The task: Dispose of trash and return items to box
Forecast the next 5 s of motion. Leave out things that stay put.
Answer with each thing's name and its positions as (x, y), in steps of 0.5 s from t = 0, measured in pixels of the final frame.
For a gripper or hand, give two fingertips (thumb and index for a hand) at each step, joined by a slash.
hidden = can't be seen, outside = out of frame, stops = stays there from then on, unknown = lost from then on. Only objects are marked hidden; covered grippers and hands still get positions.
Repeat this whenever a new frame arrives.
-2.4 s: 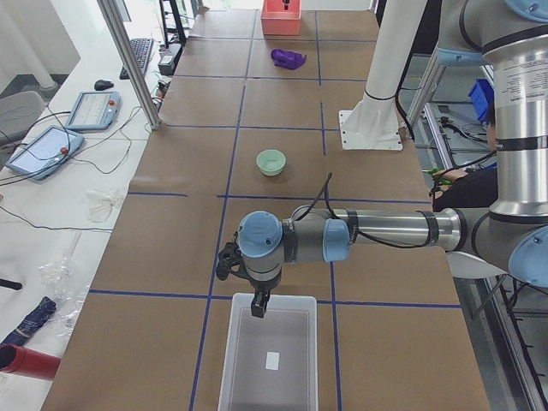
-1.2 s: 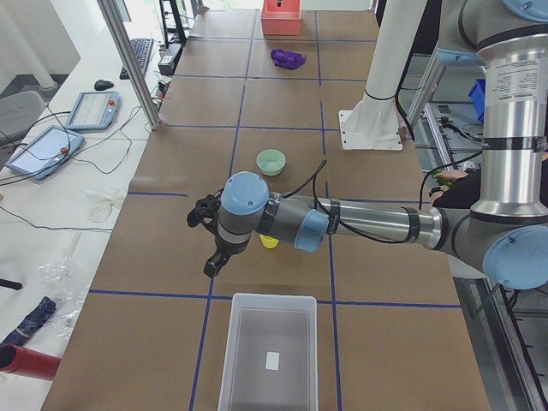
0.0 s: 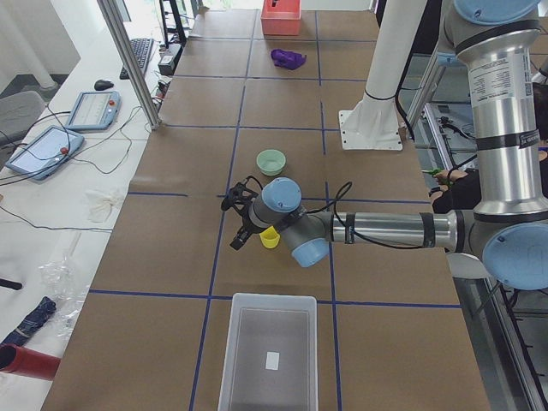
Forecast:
yellow cup: (270, 237) (270, 237) (270, 237) (271, 235) (272, 232) (269, 264) (266, 297) (275, 305) (284, 313) (292, 325) (296, 325)
robot's left gripper: (235, 242)/(251, 221) (251, 241)/(258, 226) (256, 243)/(261, 230) (261, 241)/(263, 237) (266, 236)/(266, 235) (261, 248)/(261, 247) (252, 295)/(253, 294) (262, 329)/(263, 328) (278, 320)/(279, 319) (286, 323)/(288, 320) (271, 317)/(286, 300)

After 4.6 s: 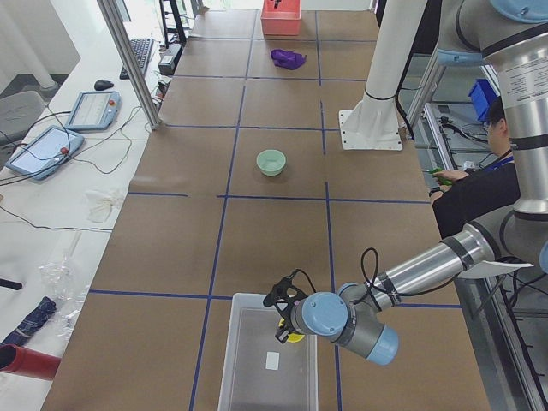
purple cloth: (288, 59) (288, 59) (288, 59) (288, 59) (287, 58) (284, 51) (281, 44) (276, 23) (275, 4) (278, 9) (282, 14)
robot's left gripper: (285, 324)/(289, 319) (264, 310)/(284, 290) (244, 283)/(266, 262) (242, 276)/(265, 256) (242, 276)/(265, 256) (243, 277)/(266, 256) (242, 276)/(265, 256) (242, 273)/(264, 253) (241, 272)/(264, 252) (239, 265)/(260, 244) (238, 222)/(254, 201)
robot's right gripper: (276, 11)/(272, 4) (274, 11)/(269, 4) (273, 29)/(268, 23) (282, 52)/(279, 45) (287, 65)/(285, 56) (288, 64)/(287, 61) (282, 49)/(282, 49) (277, 9)/(276, 8) outside outside outside

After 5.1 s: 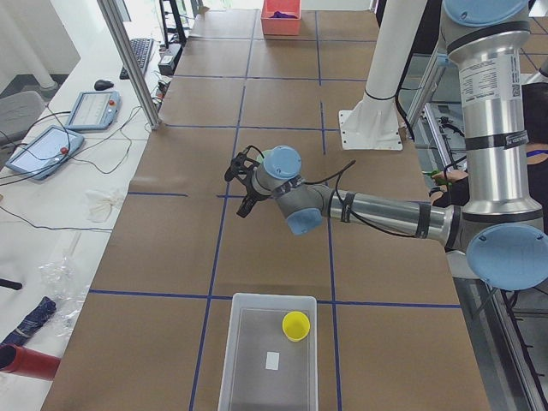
light green bowl: (271, 162) hidden hidden (271, 162) (268, 154) (266, 147) (261, 170) (256, 215) (251, 261) (254, 307) (255, 319)
person's hand: (438, 178)/(433, 175) outside outside (440, 177)/(435, 174) (440, 177)/(435, 174) (439, 177)/(434, 174) (440, 177)/(436, 173) (441, 177)/(440, 172) stops
robot's left gripper: (241, 211)/(255, 190) (256, 190)/(260, 172) (260, 176)/(260, 161) (271, 179)/(270, 166) (273, 176)/(273, 172) (271, 163)/(271, 163) (250, 165)/(250, 165) (240, 202)/(240, 202) (232, 272)/(232, 271) (233, 316)/(234, 315) (236, 332)/(237, 331)

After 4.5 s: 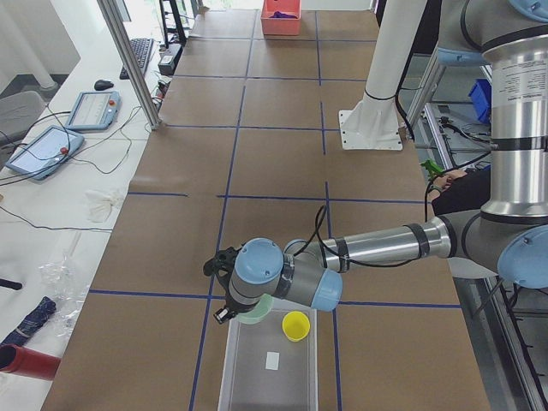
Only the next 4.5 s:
light green bowl: (253, 307) (255, 318) (256, 329) (257, 337) stops
robot's left gripper: (233, 314)/(234, 314) (236, 332)/(236, 331) (244, 328)/(245, 327) (232, 322)/(250, 306) (221, 276)/(242, 255) (245, 286)/(258, 257) (276, 315)/(282, 284) (269, 314)/(275, 282) (266, 307)/(272, 276) (266, 312)/(273, 281)
robot's right gripper: (276, 4)/outside (276, 4)/outside (276, 4)/outside (276, 4)/outside (276, 4)/outside (280, 10)/(277, 3) (283, 9)/(282, 2) stops

